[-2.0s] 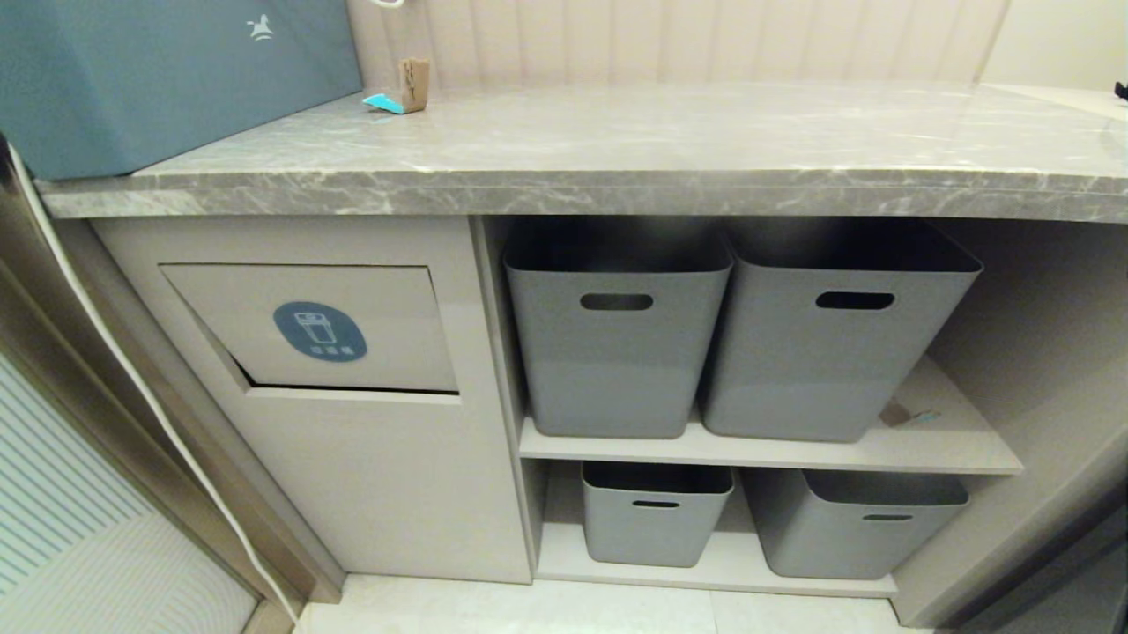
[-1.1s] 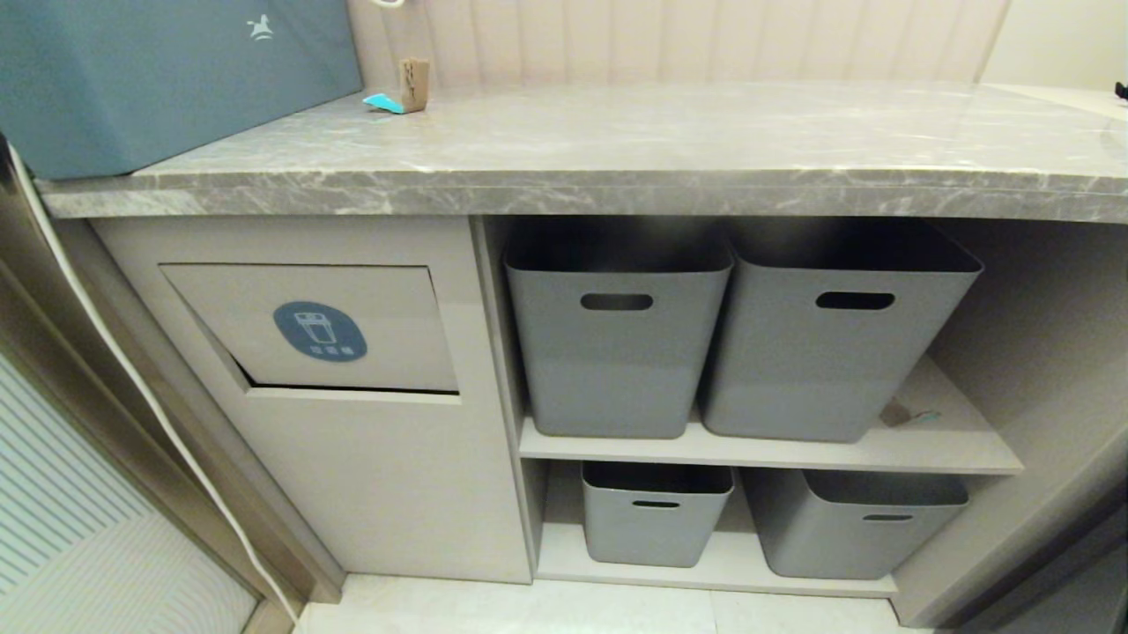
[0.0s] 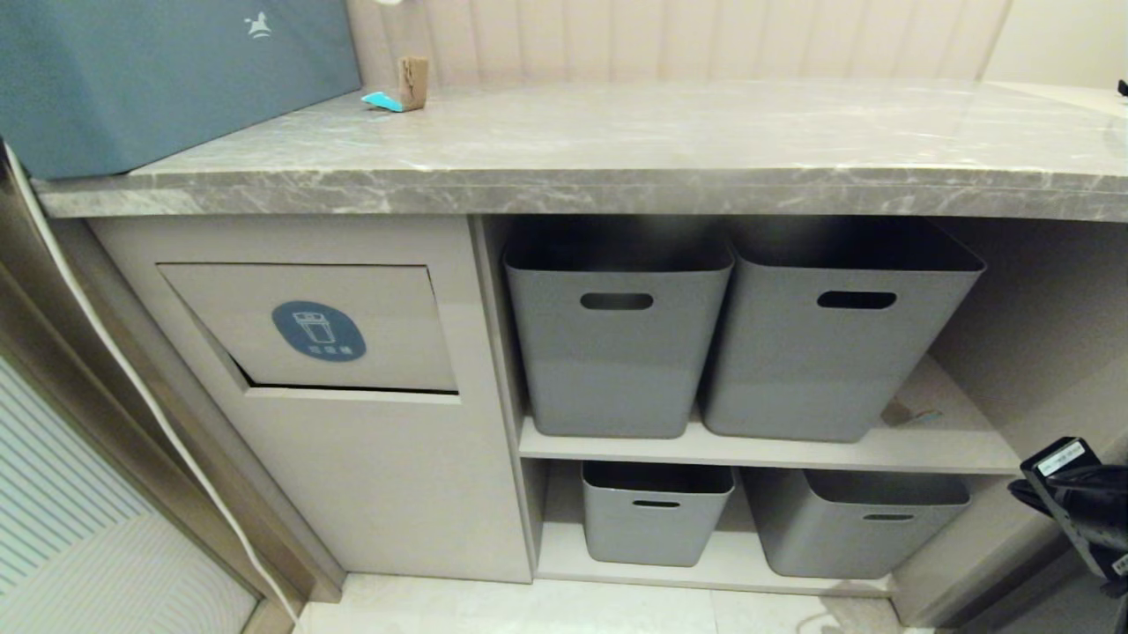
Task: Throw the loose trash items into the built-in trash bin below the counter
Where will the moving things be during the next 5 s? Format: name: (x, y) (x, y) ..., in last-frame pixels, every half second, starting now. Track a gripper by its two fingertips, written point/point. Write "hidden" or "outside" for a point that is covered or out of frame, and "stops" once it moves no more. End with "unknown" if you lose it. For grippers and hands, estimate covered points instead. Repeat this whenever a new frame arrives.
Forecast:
torn brown cardboard piece: (908, 416) (908, 416) (908, 416) (908, 416) (908, 416) (908, 416) (908, 416) (908, 416) (908, 412) (914, 415) (961, 491)
robot's right gripper: (1006, 489)/(1008, 492) (970, 487)/(972, 490) (951, 404)/(976, 447) (932, 377)/(960, 435) (917, 376)/(940, 439) (914, 365)/(932, 431) (909, 367)/(924, 434) (907, 375)/(918, 425) (909, 409)/(910, 411) (924, 425)/(925, 427) (989, 518)/(991, 521)

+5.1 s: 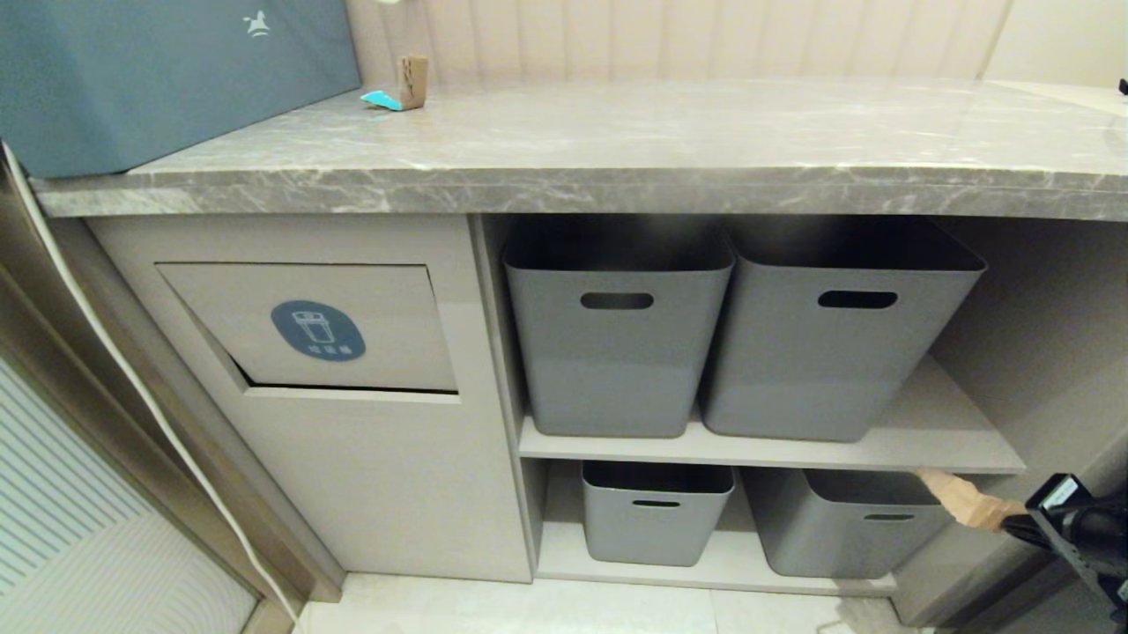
torn brown cardboard piece: (968, 502) (938, 474) (840, 488) (759, 481) (691, 461) (619, 436) (572, 435) (550, 456) (553, 453) (557, 458) (541, 437)
robot's left gripper: outside outside outside outside (5, 541)/(7, 542) (332, 520)/(343, 540) (503, 461)/(552, 473) (542, 454)/(608, 466) (526, 477)/(592, 497) (551, 483)/(555, 485) (549, 478)/(550, 479)
robot's right gripper: (1000, 524)/(1002, 526) (990, 499)/(992, 501) (878, 510)/(881, 510) (788, 537)/(790, 536) (741, 503)/(743, 501) (660, 446)/(662, 446) (620, 457)/(622, 456) (595, 480)/(597, 479) (595, 478)/(598, 477) (601, 482)/(603, 481) (597, 497)/(635, 482)

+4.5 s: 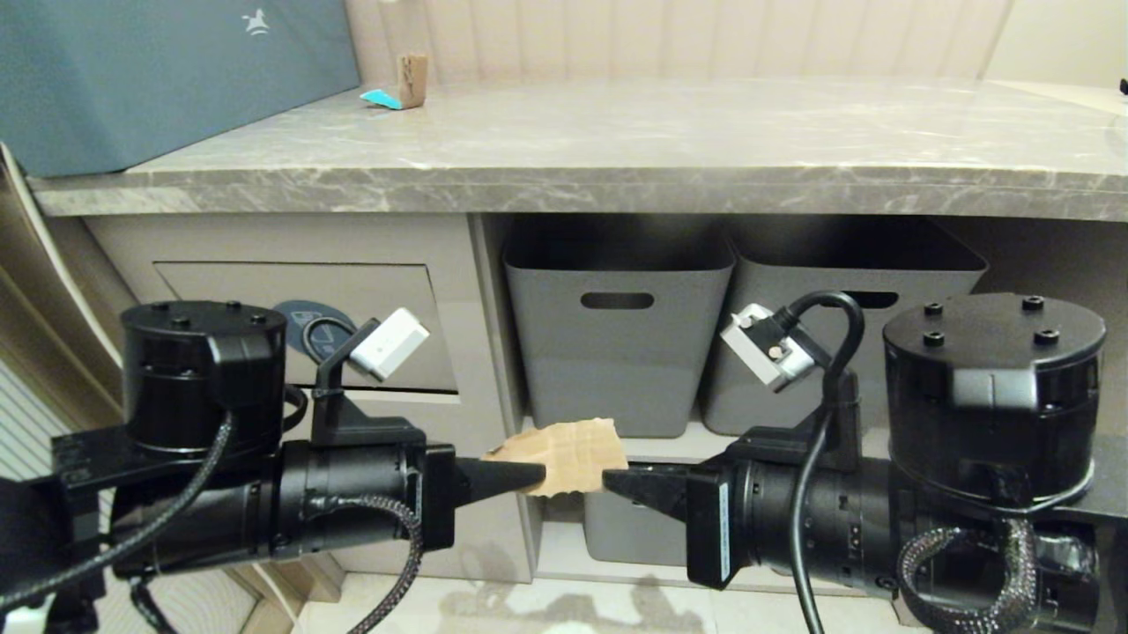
torn brown cardboard piece: (557, 458) (539, 436) (490, 422) (393, 420) (297, 418) (258, 404) (286, 376) (315, 348) hidden hidden hidden
robot's left gripper: (552, 484)/(555, 485) (547, 476)/(549, 476) (511, 442)/(513, 442) (447, 408)/(449, 408) (257, 445)/(259, 445) (253, 422)/(255, 421) (294, 376)/(296, 375) (323, 365)/(325, 365) (351, 339)/(353, 339) (360, 343)/(375, 344) (346, 337)/(388, 338)
robot's right gripper: (601, 482)/(604, 481) (599, 496)/(640, 480) (852, 361)/(868, 368) (1068, 590)/(1072, 590) outside outside stops

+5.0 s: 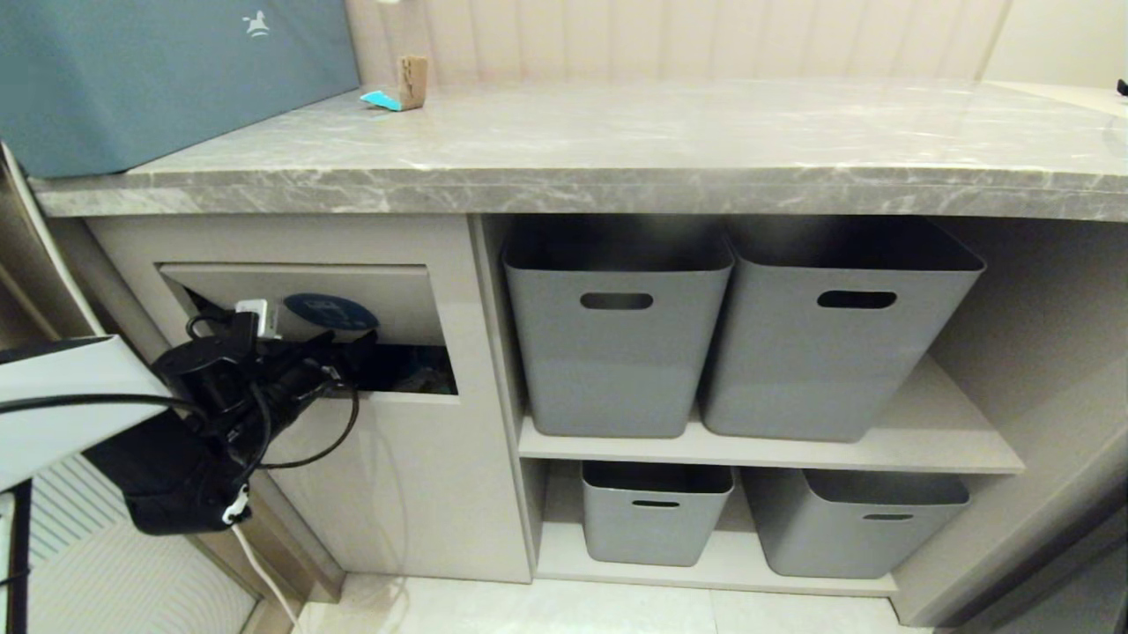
brown and blue cardboard scrap: (402, 90) (402, 90) (402, 90) (402, 90) (403, 92) (403, 94) (408, 117) (420, 172) (430, 221) (440, 264) (443, 280)
trash bin flap with blue label: (321, 306) (318, 313) (315, 320) (314, 325) (315, 326) (315, 328) (324, 346) (344, 386) (361, 423) (377, 455) (383, 466)
robot's left gripper: (346, 337)/(388, 338) (339, 349)/(392, 349) (293, 389)/(342, 389) (215, 444)/(217, 444) outside outside stops

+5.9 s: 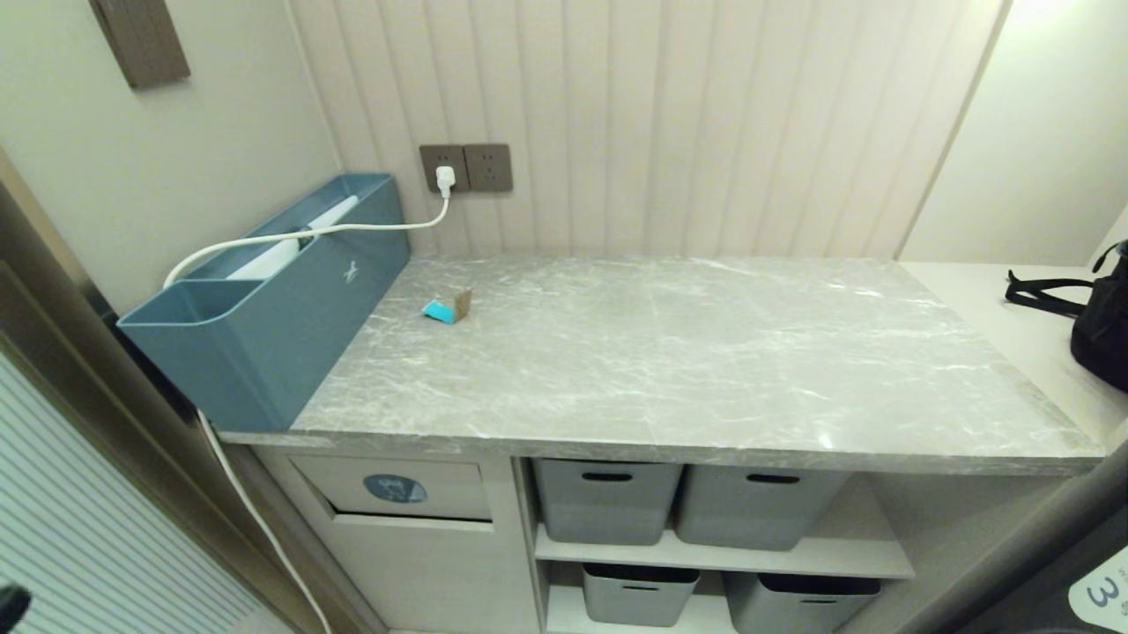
brown and blue cardboard scrap: (449, 308) (449, 308) (449, 308) (449, 308) (449, 308) (449, 305) (449, 304) (449, 303) (399, 310) (323, 320) (250, 347)
robot's left gripper: (45, 592)/(48, 594) (291, 252)/(293, 251) (440, 251)/(442, 251) (445, 297)/(478, 296) (459, 289)/(502, 296) (447, 294)/(496, 306) (451, 300)/(482, 308) (470, 305)/(471, 306) (483, 288)/(484, 288) (412, 245)/(413, 245) (274, 356)/(277, 357)

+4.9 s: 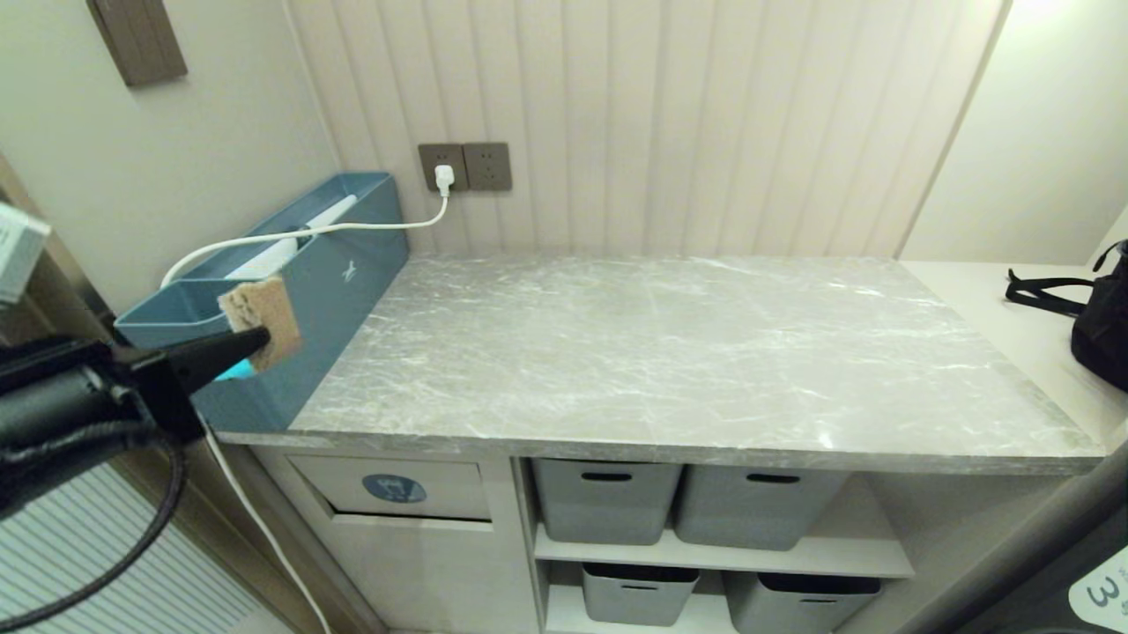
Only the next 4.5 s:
brown and blue cardboard scrap: (257, 329) (246, 430) (263, 481) (265, 466) (268, 452) (270, 450) (270, 475) (280, 462) (297, 453) (333, 454)
trash bin flap with blue label: (393, 486) (393, 485) (386, 474) (386, 474) (386, 474) (385, 472) (383, 468) (367, 437) (350, 403) (330, 365)
robot's left gripper: (283, 339)/(285, 340) (266, 447)/(269, 447) (278, 493)/(280, 493) (264, 489)/(266, 489) (281, 445)/(283, 446) (286, 465)/(289, 466) (285, 487)/(287, 487) (278, 517)/(281, 517) (320, 463)/(322, 463) (347, 471)/(348, 471)

